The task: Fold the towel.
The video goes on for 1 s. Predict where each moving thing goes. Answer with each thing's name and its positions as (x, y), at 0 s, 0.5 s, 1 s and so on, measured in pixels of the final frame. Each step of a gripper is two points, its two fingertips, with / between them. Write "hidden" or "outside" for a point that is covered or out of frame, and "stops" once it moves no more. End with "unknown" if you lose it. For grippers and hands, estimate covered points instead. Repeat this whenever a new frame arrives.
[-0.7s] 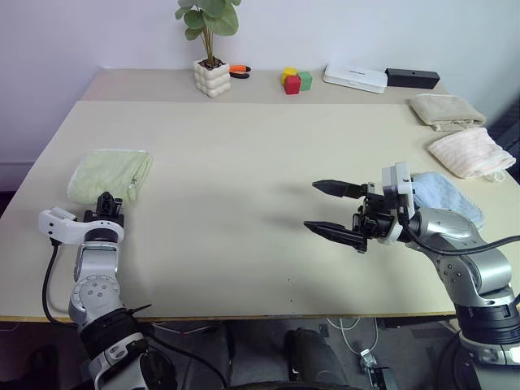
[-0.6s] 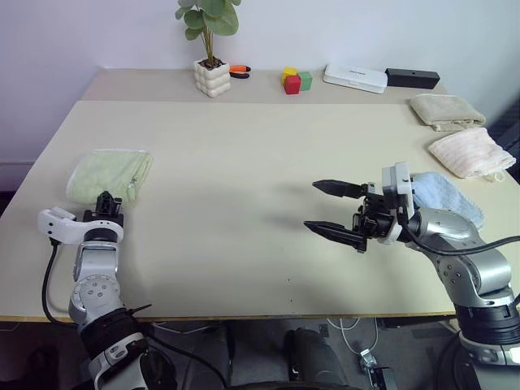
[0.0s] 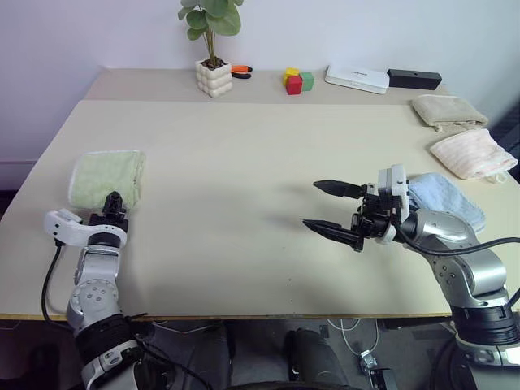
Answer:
left gripper: (115, 192)/(116, 196) (125, 191)/(127, 195) (189, 170)/(190, 173)
right gripper: (313, 184)/(302, 221) (314, 183)/(303, 219) (331, 180)/(319, 214)

